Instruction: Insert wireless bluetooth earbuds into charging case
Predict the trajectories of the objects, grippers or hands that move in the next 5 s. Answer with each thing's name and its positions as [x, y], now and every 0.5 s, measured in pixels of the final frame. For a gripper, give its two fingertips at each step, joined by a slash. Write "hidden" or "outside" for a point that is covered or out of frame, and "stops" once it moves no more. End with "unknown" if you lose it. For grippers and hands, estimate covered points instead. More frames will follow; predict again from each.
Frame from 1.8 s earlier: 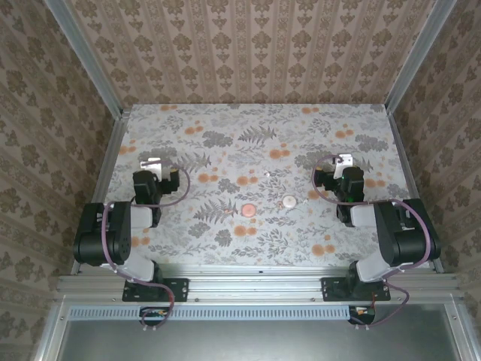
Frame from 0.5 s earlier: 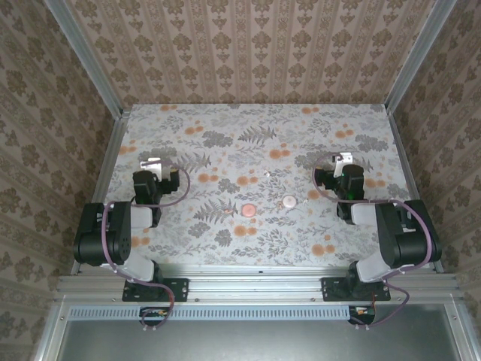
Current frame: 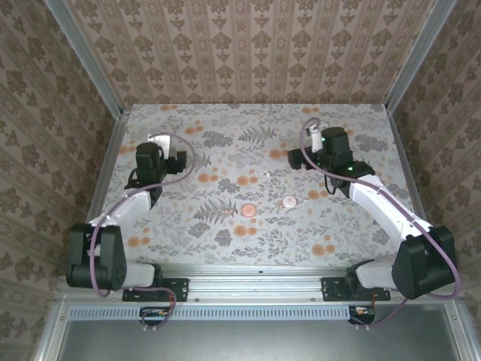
pink round charging case: [249, 211] [249, 211] [249, 211] [249, 211] hidden hidden hidden hidden hidden [219, 174] [212, 178]
robot's left gripper: [156, 148]/[181, 149] [165, 180]/[187, 177] [167, 200]/[187, 193] [169, 203]/[188, 197] [169, 203]/[188, 197] [171, 202]/[189, 197] [180, 195]/[196, 194] [181, 181]/[198, 185] [192, 181]/[208, 190] [197, 180]/[212, 193] [194, 175]/[210, 188]
robot's right gripper: [292, 151]/[318, 144] [260, 195]/[280, 184] [244, 213]/[260, 204] [243, 217]/[259, 206] [243, 214]/[255, 206] [244, 211]/[254, 205] [237, 194]/[247, 192] [226, 181]/[234, 182] [225, 168]/[231, 171] [215, 169]/[220, 172] [206, 176]/[211, 179]

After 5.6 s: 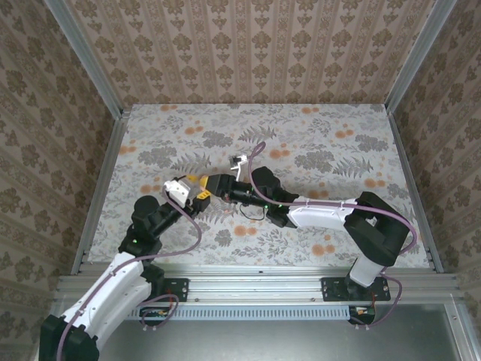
pink round charging case: [204, 182] [203, 182] [205, 180] [214, 184] [219, 189] [221, 193] [223, 196] [229, 203] [236, 211] [234, 210] [230, 209]
robot's left gripper: [197, 177]/[209, 187] [203, 182]/[207, 186] [203, 180]/[207, 183] [216, 185]/[218, 189] [221, 193]/[222, 197] [221, 193]/[222, 198] [222, 195]/[224, 200] [220, 188]/[227, 206] [226, 196]/[232, 214] [229, 201]/[233, 215] [232, 206]/[233, 211]
robot's right gripper: [201, 181]/[205, 184] [200, 180]/[204, 183] [212, 182]/[221, 183] [240, 186]/[245, 171] [235, 198]/[232, 181] [228, 203]/[223, 190] [225, 197]/[224, 193] [239, 197]/[238, 193] [244, 210]/[243, 206] [239, 208]/[238, 204] [236, 208]/[235, 205]

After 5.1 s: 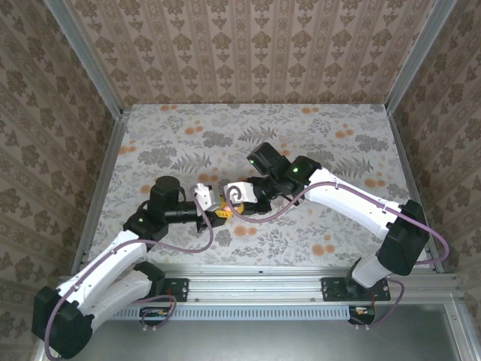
robot's left gripper: [231, 204]/[233, 213] [232, 204]/[234, 215] [232, 204]/[234, 214] [233, 205]/[234, 210] [232, 205]/[233, 210] [232, 204]/[233, 209] [231, 203]/[233, 208] [231, 202]/[232, 207] [231, 200]/[232, 205] [231, 197]/[233, 203] [228, 193]/[233, 211]
robot's right gripper: [236, 208]/[235, 204] [235, 207]/[234, 203] [235, 206]/[234, 203] [237, 206]/[236, 202] [240, 201]/[238, 187] [236, 207]/[234, 191] [234, 206]/[232, 192] [237, 188]/[237, 173] [240, 198]/[238, 183] [234, 201]/[232, 193] [235, 198]/[234, 196]

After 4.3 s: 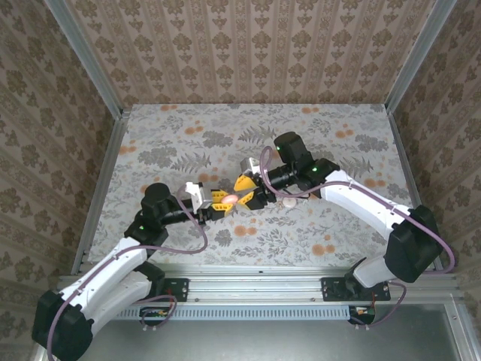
pink round charging case: [229, 199] [230, 199] [231, 201] [232, 203] [232, 202] [231, 199] [231, 196] [225, 190] [207, 178] [184, 177] [172, 181]
robot's left gripper: [231, 198]/[233, 203] [230, 196]/[232, 204] [228, 196]/[233, 213] [230, 197]/[233, 209] [231, 201]/[232, 207] [231, 200]/[232, 204] [230, 200]/[232, 204] [227, 195]/[229, 198] [207, 180]/[210, 182] [183, 181]/[186, 182] [172, 186]/[176, 186]
robot's right gripper: [236, 202]/[234, 188] [233, 198]/[233, 196] [237, 198]/[237, 195] [236, 201]/[236, 199] [236, 201]/[235, 198] [234, 200]/[233, 189] [236, 188]/[235, 178] [237, 184]/[238, 171] [243, 185]/[244, 172] [236, 212]/[233, 201] [231, 212]/[227, 203]

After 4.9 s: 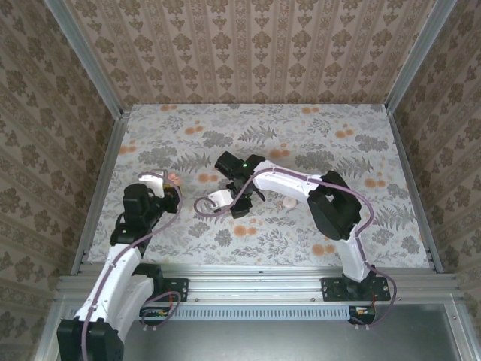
pink round charging case: [173, 180] [171, 181] [169, 181] [169, 181] [187, 182] [206, 180] [219, 175] [223, 170] [220, 167] [218, 166] [216, 165]
small pink earbud: [228, 211] hidden hidden hidden hidden [238, 189] [232, 172] [225, 162] [222, 160] [220, 160] [218, 162]
robot's left gripper: [174, 185]/[177, 185] [168, 186]/[172, 185] [169, 186]/[172, 185] [169, 186]/[173, 186] [183, 184]/[186, 185] [208, 182]/[211, 184] [223, 177]/[226, 179] [226, 173]/[228, 176] [222, 170]/[225, 172] [220, 168]/[223, 171] [218, 168]/[221, 171]
robot's right gripper: [232, 213]/[228, 203] [227, 212]/[223, 203] [226, 213]/[223, 208] [225, 211]/[224, 209] [231, 206]/[231, 203] [238, 183]/[239, 180] [234, 163]/[235, 161] [225, 159]/[226, 156] [223, 158]/[224, 156] [220, 161]/[221, 159] [220, 162]/[221, 158]

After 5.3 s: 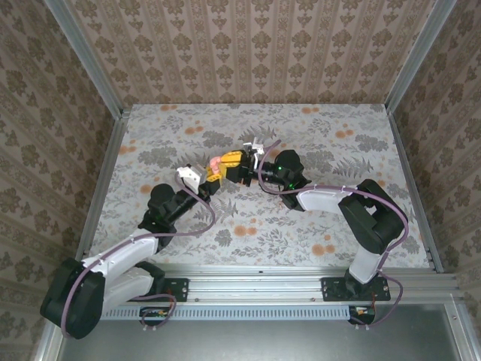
pink round charging case: [216, 165] [216, 164] [216, 165] [216, 166] [216, 167] [216, 168] [216, 169] [217, 170] [219, 173] stops
small pink earbud: [217, 163] [217, 163] [217, 165] [217, 165] [217, 166] [218, 167] hidden [219, 170] [220, 172] stops
robot's left gripper: [218, 169]/[221, 171] [216, 168]/[219, 170] [217, 170]/[220, 172] [217, 171]/[220, 174] [217, 171]/[220, 174] [218, 172]/[221, 175] [219, 173]/[221, 176] [219, 174]/[222, 177] [219, 177]/[222, 179] [218, 179]/[221, 182] [217, 181]/[220, 183]
robot's right gripper: [219, 164]/[222, 157] [228, 164]/[234, 157] [228, 169]/[235, 166] [218, 168]/[223, 168] [217, 167]/[222, 167] [217, 167]/[222, 167] [215, 164]/[221, 164] [217, 162]/[222, 161] [245, 169]/[252, 168] [272, 198]/[280, 196] [269, 199]/[278, 197]

